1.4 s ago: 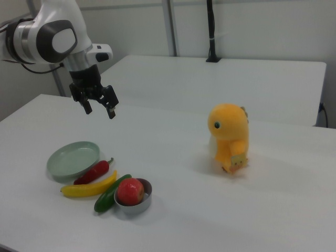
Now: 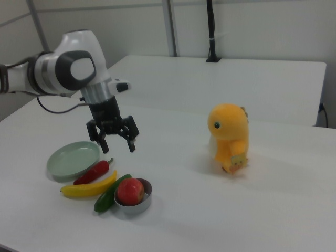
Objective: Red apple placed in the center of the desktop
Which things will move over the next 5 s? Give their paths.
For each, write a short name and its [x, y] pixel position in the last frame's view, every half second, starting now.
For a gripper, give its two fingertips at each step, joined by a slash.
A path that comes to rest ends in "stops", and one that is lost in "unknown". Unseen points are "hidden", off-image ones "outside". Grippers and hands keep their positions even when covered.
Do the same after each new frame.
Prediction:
red apple: [130, 192] [130, 192] [130, 192] [130, 192] [130, 192] [130, 192] [130, 192] [130, 192] [127, 183] [126, 165] [130, 141]
gripper: [133, 151]/[109, 153] [141, 156]/[113, 167] [148, 149]/[127, 166] [143, 164]/[124, 181] [140, 172]/[120, 188] [138, 178]/[119, 194] [139, 181]/[119, 197] [138, 183]/[124, 196] [138, 182]/[123, 193] [133, 158]/[115, 168] [141, 135]/[122, 142]

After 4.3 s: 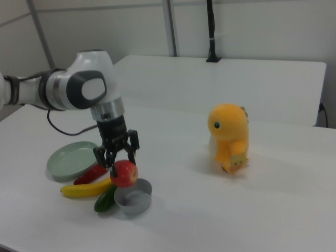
red apple: [124, 174] [129, 145] [129, 137] [128, 137] [127, 141] [126, 144] stops
gripper: [133, 166]/[116, 177] [139, 138]/[120, 147] [138, 133]/[120, 136] [133, 133]/[118, 131] [132, 141]/[118, 138] [131, 144]/[118, 140] [132, 146]/[117, 143] [133, 146]/[115, 142] [125, 134]/[106, 130] [115, 116]/[95, 111] [114, 119]/[94, 113]

